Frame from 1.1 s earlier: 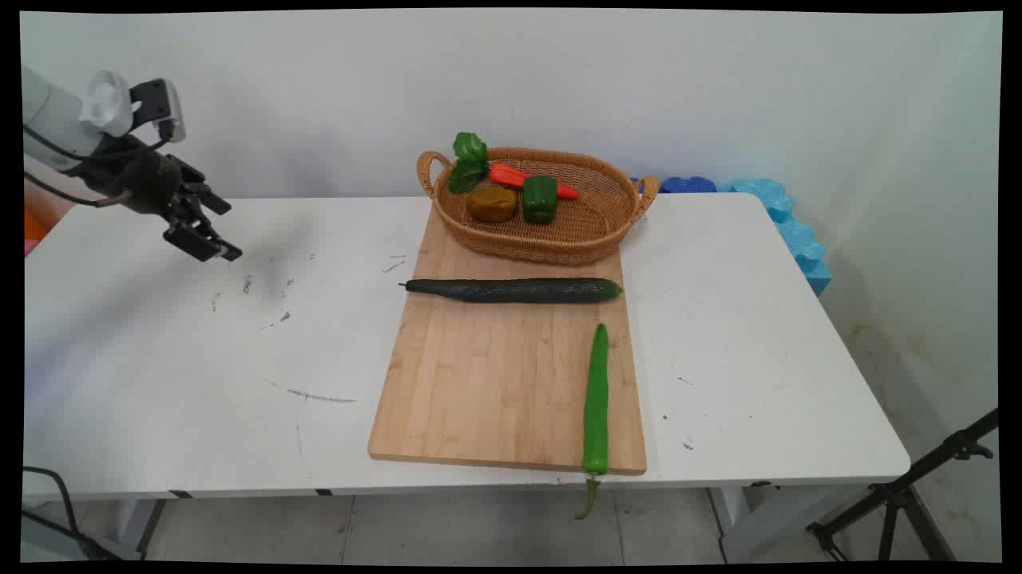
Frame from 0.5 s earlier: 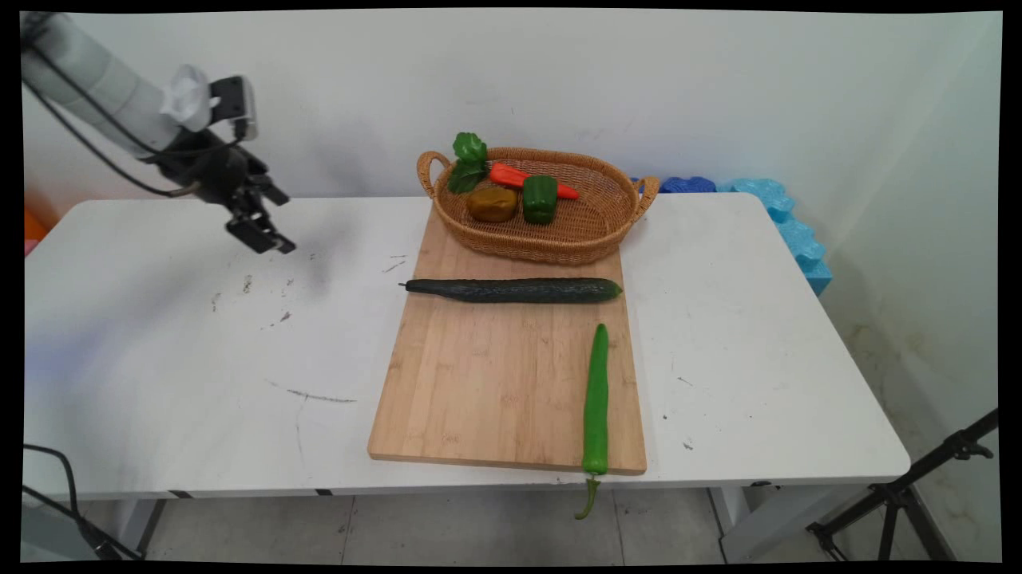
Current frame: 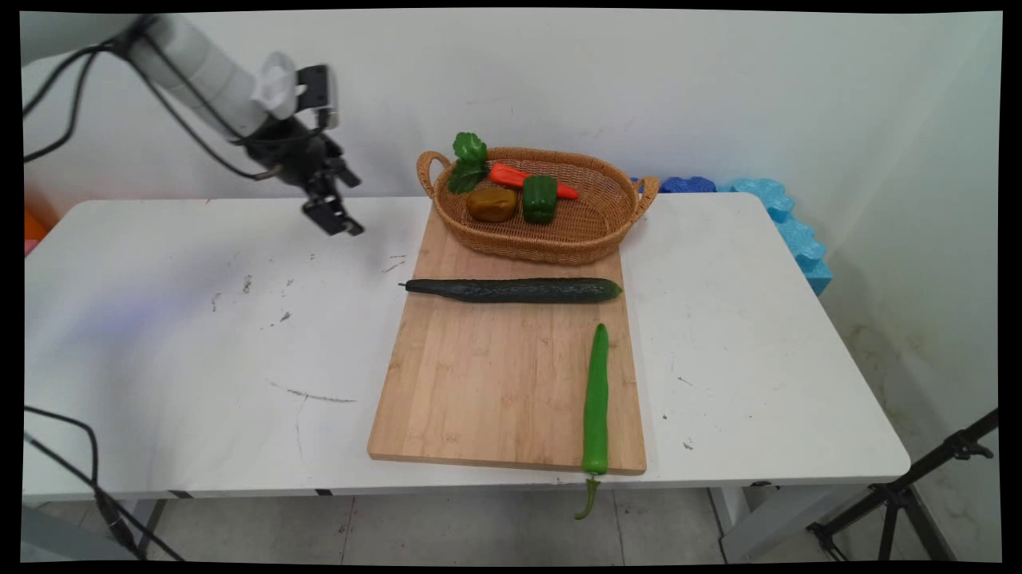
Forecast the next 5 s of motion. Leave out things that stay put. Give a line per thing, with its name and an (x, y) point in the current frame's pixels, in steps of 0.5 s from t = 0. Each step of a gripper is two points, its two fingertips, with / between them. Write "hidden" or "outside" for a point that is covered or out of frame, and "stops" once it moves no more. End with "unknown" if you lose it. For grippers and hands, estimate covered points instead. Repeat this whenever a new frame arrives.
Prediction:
black robot gripper: (359, 231)/(356, 182) (424, 213)/(421, 164) (460, 204)/(458, 158) (475, 209)/(476, 165) (483, 217)/(484, 173) (489, 223)/(488, 180) (491, 222)/(490, 187) (492, 215)/(489, 187) (491, 203)/(488, 174) (488, 204)/(486, 173) (485, 214)/(483, 181)

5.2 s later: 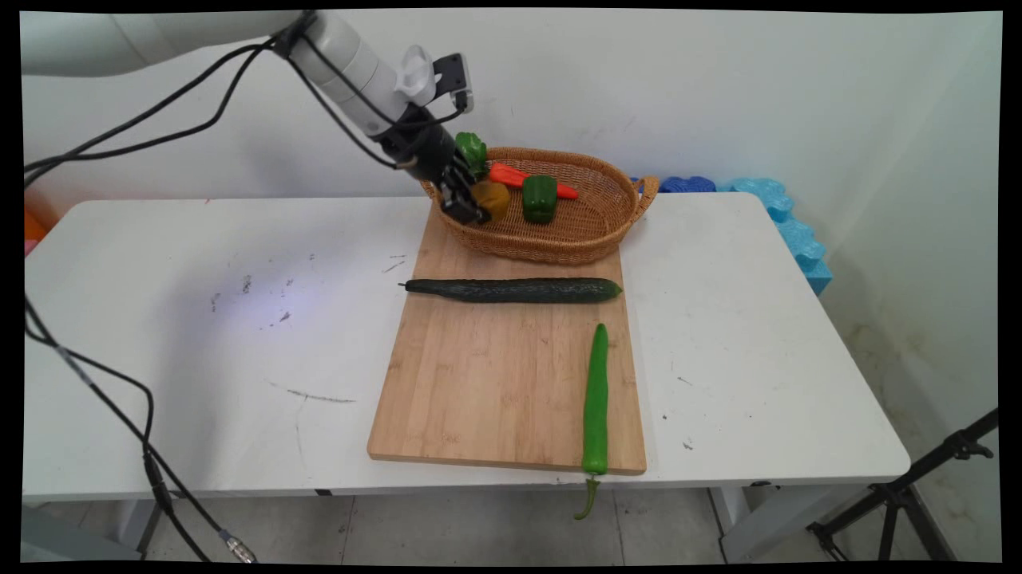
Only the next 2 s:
brown potato: (485, 199) (493, 246) (502, 290) (519, 317) (533, 340)
black robot gripper: (484, 218)/(482, 185) (492, 265)/(488, 231) (502, 310)/(495, 275) (517, 336)/(511, 301) (530, 359)/(524, 324)

